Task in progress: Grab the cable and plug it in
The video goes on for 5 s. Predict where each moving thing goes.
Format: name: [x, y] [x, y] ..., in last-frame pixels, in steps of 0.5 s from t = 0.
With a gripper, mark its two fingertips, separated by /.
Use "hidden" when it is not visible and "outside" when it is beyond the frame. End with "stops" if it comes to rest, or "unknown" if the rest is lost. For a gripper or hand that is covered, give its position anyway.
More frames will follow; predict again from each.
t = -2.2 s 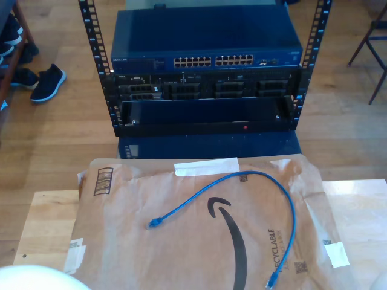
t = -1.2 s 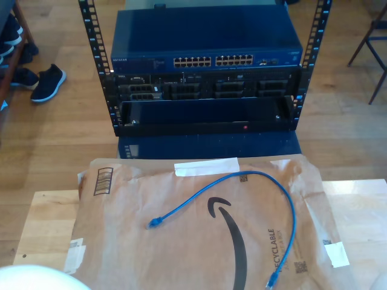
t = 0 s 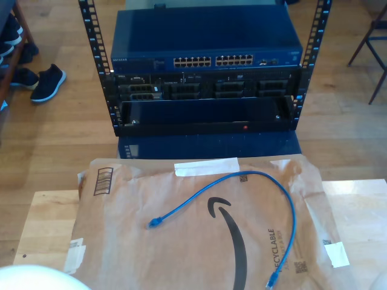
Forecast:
blue ethernet cable: [242, 210] [242, 210] [242, 210] [242, 210] [242, 210] [242, 210] [242, 210] [242, 210] [242, 210] [248, 222] [268, 209]
robot's left gripper: outside outside outside outside outside outside outside/[62, 278] outside/[79, 262] [79, 286]/[90, 253] [98, 251]/[105, 219] [156, 148]/[155, 120]
robot's right gripper: outside outside outside outside outside [348, 219]/[374, 260] [205, 196]/[222, 228] [185, 191]/[200, 218] [186, 198]/[198, 217] [186, 209]/[187, 211] [233, 172]/[233, 175]

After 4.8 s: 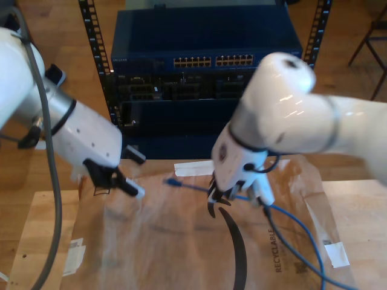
blue ethernet cable: [266, 225] [271, 186] [265, 184] [265, 184] [265, 185] [265, 185] [265, 185] [264, 185] [246, 183] [237, 180] [224, 172]
robot's left gripper: [139, 195]/[140, 166] [188, 117]/[193, 88] [194, 111]/[205, 85] [187, 98]/[191, 86] [189, 88]/[192, 78] [190, 92]/[193, 84] [192, 94]/[194, 89] [192, 93]/[194, 89] [193, 94]/[194, 91] [166, 90]/[168, 91] [135, 78]/[138, 79]
robot's right gripper: [214, 197]/[214, 200] [240, 137]/[240, 140] [239, 134]/[239, 137] [239, 133]/[240, 136] [239, 134]/[239, 137] [238, 134]/[238, 138] [238, 135]/[238, 138] [237, 135]/[237, 139] [249, 98]/[252, 136] [250, 27]/[244, 89] [195, 35]/[193, 99]

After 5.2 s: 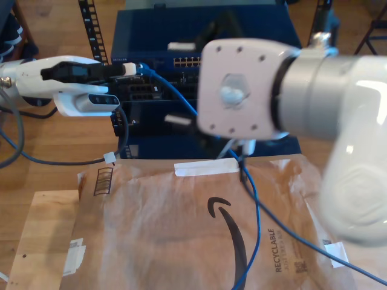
blue ethernet cable: [218, 168] [225, 169] [230, 169] [233, 169] [238, 169] [242, 167] [270, 173] [305, 188] [326, 199] [308, 196] [305, 198]
robot's left gripper: [134, 71]/[137, 72] [146, 78]/[150, 78] [147, 77]/[151, 78] [148, 77]/[152, 78] [153, 78]/[157, 79] [153, 77]/[157, 78] [95, 62]/[120, 69] [31, 191]/[43, 182] outside outside outside
robot's right gripper: [175, 52]/[174, 115] [162, 51]/[160, 111] [165, 62]/[163, 100] [166, 61]/[163, 90] [165, 64]/[163, 88] [164, 69]/[163, 83] [202, 50]/[201, 58] [293, 77]/[291, 83] [284, 113]/[285, 118] [256, 105]/[257, 110] [262, 112]/[264, 117]

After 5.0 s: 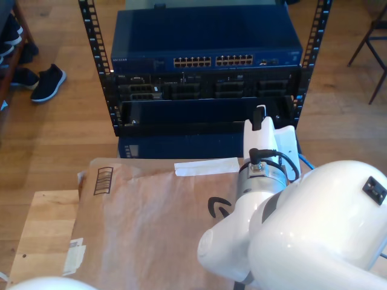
blue ethernet cable: [305, 198] [299, 201] [292, 207] [285, 214] [279, 211] [283, 197] [283, 190] [280, 182] [273, 172] [273, 168] [272, 165]
robot's right gripper: [262, 112]/[264, 117] [251, 116]/[253, 121] [254, 127]/[255, 132] [234, 128]/[236, 132] [228, 120]/[229, 125] [246, 105]/[247, 109] [248, 89]/[248, 94] [254, 78]/[253, 83] [251, 69]/[250, 73] [256, 62]/[256, 66] [255, 63]/[255, 67]

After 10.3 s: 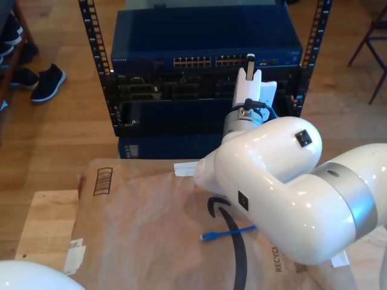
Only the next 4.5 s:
robot's right gripper: [250, 59]/[250, 63] [248, 55]/[247, 59] [248, 53]/[246, 63] [248, 61]/[247, 72] [253, 62]/[252, 71] [255, 68]/[254, 71] [258, 64]/[257, 72] [266, 93]/[265, 110] [304, 111]/[313, 137] outside

